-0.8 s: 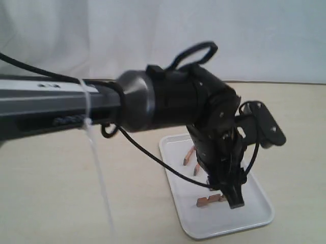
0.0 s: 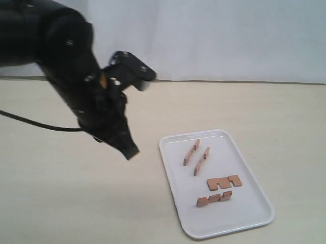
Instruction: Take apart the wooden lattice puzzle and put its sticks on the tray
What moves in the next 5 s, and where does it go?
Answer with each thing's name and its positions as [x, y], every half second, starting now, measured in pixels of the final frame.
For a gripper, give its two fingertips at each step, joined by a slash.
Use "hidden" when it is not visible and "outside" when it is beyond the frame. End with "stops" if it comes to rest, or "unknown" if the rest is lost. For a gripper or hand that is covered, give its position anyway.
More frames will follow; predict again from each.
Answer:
black robot gripper: [132, 155]/[120, 139] [13, 121]/[0, 112] outside outside outside outside outside outside outside outside outside

